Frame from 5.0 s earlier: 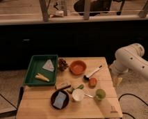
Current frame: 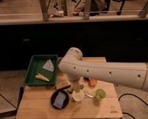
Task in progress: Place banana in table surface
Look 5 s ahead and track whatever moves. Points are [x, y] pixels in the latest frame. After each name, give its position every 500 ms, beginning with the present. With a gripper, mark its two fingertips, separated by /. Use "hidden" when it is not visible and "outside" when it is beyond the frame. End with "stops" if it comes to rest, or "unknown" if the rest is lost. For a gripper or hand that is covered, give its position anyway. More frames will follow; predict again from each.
robot's right gripper: [78, 92]/[71, 75] [72, 90]/[66, 73] [68, 87]/[63, 70] [63, 84]/[59, 68] [58, 82]/[55, 66] [53, 81]/[51, 65] [49, 79]/[49, 64] [46, 79]/[46, 64] [44, 79]/[45, 64] stops

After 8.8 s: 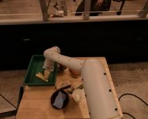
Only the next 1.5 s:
robot's right gripper: [45, 79]/[46, 68] [44, 80]/[45, 68] [42, 82]/[44, 71] [42, 81]/[43, 75]

